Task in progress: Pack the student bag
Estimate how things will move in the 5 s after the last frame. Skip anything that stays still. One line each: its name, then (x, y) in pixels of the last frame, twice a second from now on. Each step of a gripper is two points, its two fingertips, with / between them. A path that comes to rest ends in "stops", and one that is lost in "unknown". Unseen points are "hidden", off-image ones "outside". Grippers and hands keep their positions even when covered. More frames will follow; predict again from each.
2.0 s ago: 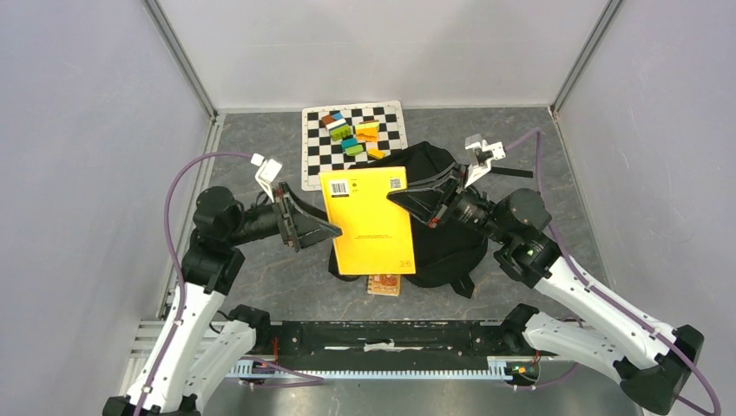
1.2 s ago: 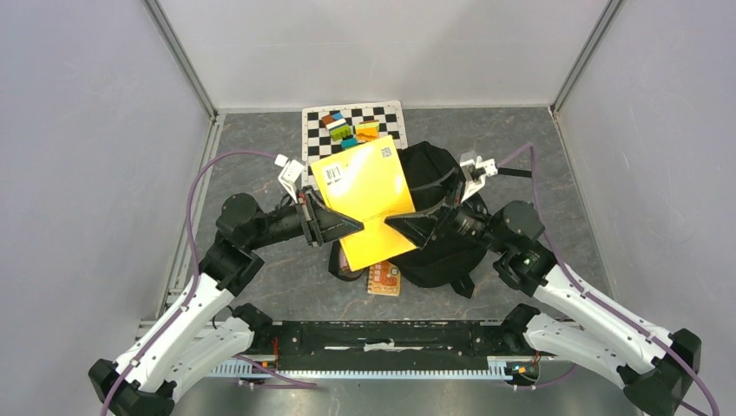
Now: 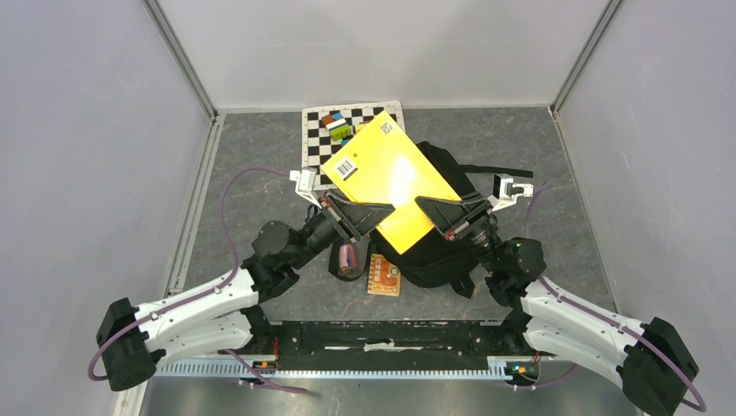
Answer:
yellow book: (391, 180) (446, 184) (502, 187) (512, 194) (504, 198) (491, 201) (449, 238) (450, 236) (441, 222) (433, 208) (430, 207)
robot's left gripper: (392, 202)/(392, 203) (384, 223)/(406, 230) (435, 247)/(458, 269) (427, 242)/(443, 255) (436, 237)/(436, 237) (414, 185)/(414, 185) (429, 167)/(429, 167) (432, 172)/(432, 172) (438, 183)/(438, 183) (438, 188)/(438, 188) (433, 187)/(433, 187)
robot's right gripper: (416, 196)/(416, 195) (451, 162)/(455, 162) (510, 187)/(515, 187) (521, 199)/(526, 199) (509, 203)/(514, 202) (515, 206)/(519, 206) (461, 239)/(464, 239) (463, 242)/(464, 244) (452, 227)/(453, 230) (442, 200)/(444, 202) (434, 212)/(449, 224)

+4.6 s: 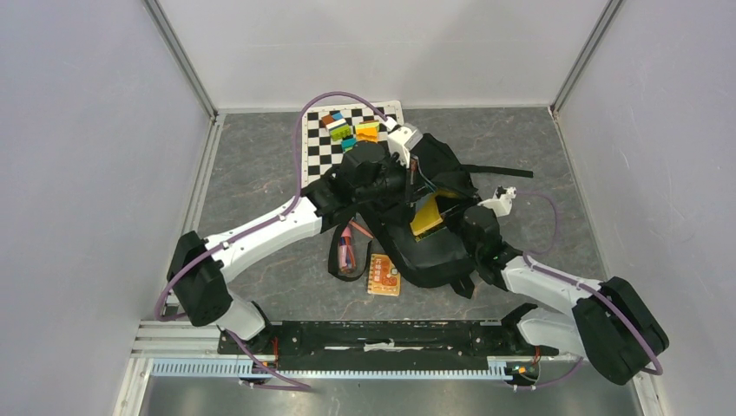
robot's left gripper: (436, 188)/(436, 188) (431, 189)/(431, 189) (424, 197)/(424, 197) (412, 209)/(412, 209) (407, 238)/(407, 238) (400, 264)/(420, 277) (389, 215)/(418, 227) (405, 196)/(428, 216) (414, 200)/(425, 210) (421, 205)/(421, 205) (417, 207)/(422, 213)
robot's right gripper: (439, 198)/(441, 201) (435, 217)/(453, 230) (441, 221)/(464, 234) (440, 230)/(468, 232) (443, 205)/(473, 198) (459, 208)/(480, 206) (455, 197)/(475, 198) (458, 204)/(473, 207) (455, 201)/(470, 203) (454, 194)/(472, 198) (458, 192)/(473, 202)

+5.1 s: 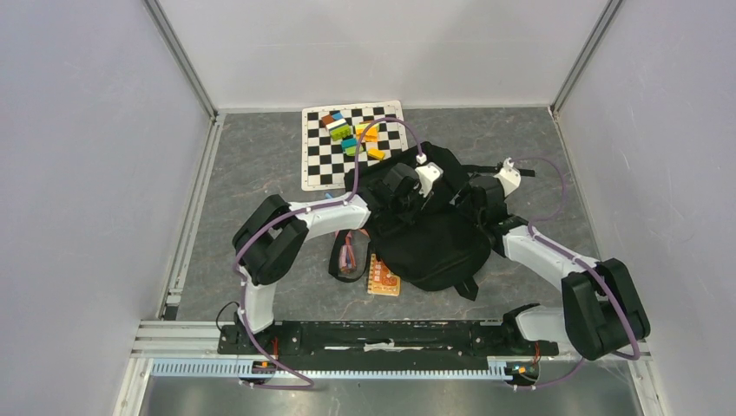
robot's left gripper: (416, 208)/(423, 213) (420, 201)/(428, 208) (426, 205)/(426, 205) (425, 207)/(425, 207) (423, 206)/(423, 206) (418, 203)/(418, 203) (416, 201)/(416, 201) (416, 195)/(416, 195) (404, 187)/(433, 194) (452, 221)/(482, 236) (468, 230)/(489, 241)
robot's right gripper: (458, 193)/(473, 203) (459, 197)/(469, 206) (466, 199)/(470, 202) (466, 197)/(471, 202) (469, 194)/(469, 194) (484, 201)/(484, 201) (488, 219)/(488, 219) (478, 236)/(478, 236) (473, 245)/(473, 245) stops

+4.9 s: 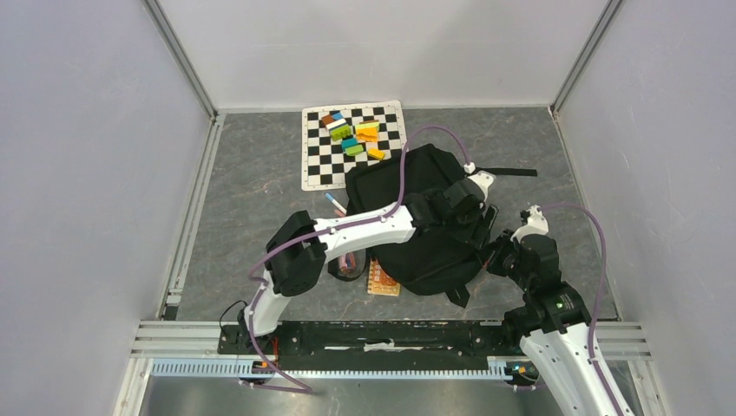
robot's left gripper: (465, 229)/(489, 241) (482, 237)/(488, 241) (490, 235)/(490, 235) (496, 209)/(496, 209) (460, 227)/(484, 242) (477, 244)/(477, 244) (476, 233)/(476, 233) (477, 226)/(477, 226) (438, 201)/(454, 210) (437, 255)/(456, 273) (457, 279)/(479, 300)
robot's right gripper: (476, 249)/(476, 249) (474, 251)/(474, 251) (472, 250)/(472, 250) (463, 255)/(463, 255) (471, 253)/(471, 253) (469, 253)/(469, 253) (465, 252)/(465, 252) (460, 249)/(460, 249) (459, 226)/(463, 227) (474, 218)/(494, 221) (478, 230)/(509, 237)

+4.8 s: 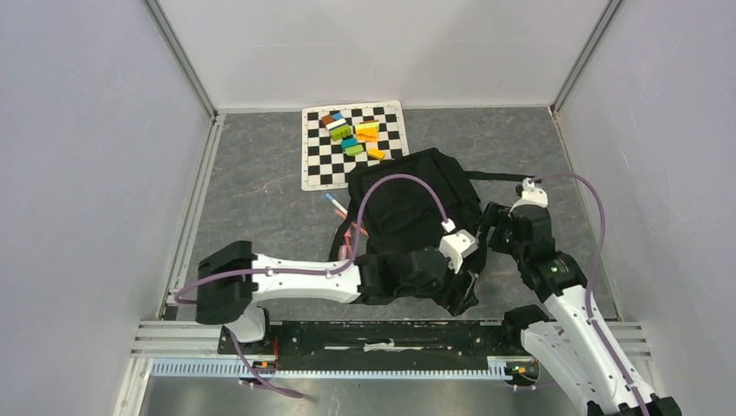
robot's left gripper: (456, 279)/(477, 300) (451, 262)/(476, 283) (462, 255)/(487, 274) (480, 260)/(497, 273) (487, 264)/(492, 268) (478, 258)/(478, 258) (462, 248)/(462, 248) (462, 255)/(463, 256) (469, 235)/(484, 252) stops
robot's right gripper: (475, 227)/(503, 233) (480, 233)/(512, 240) (477, 237)/(507, 245) (480, 234)/(510, 244) (483, 232)/(513, 242) (482, 233)/(512, 243) (475, 238)/(505, 247) (475, 243)/(505, 253) (483, 233)/(514, 245) (499, 225)/(531, 240) (502, 219)/(534, 235)

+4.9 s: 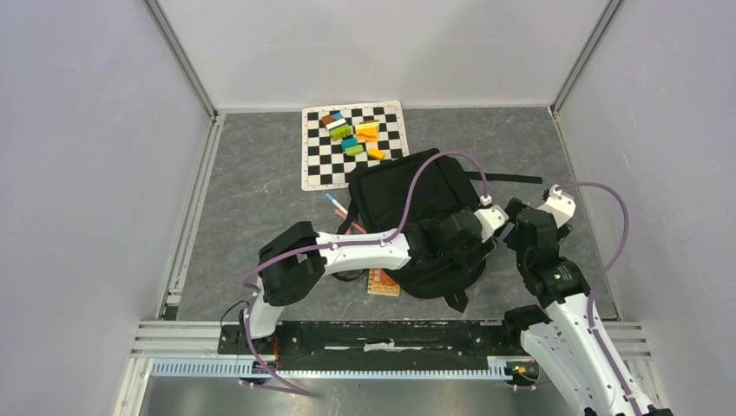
robot's left gripper: (467, 236)/(482, 256) (476, 248)/(477, 249) (472, 250)/(472, 250) (466, 251)/(466, 251) (462, 253)/(464, 254) (469, 245)/(478, 254) (465, 247)/(474, 256) (457, 246)/(469, 259) (453, 244)/(467, 259) (455, 241)/(468, 257) (455, 253)/(469, 265)
robot's right gripper: (502, 219)/(534, 235) (497, 224)/(529, 238) (478, 237)/(506, 251) (470, 232)/(495, 248) (471, 230)/(477, 234) stops

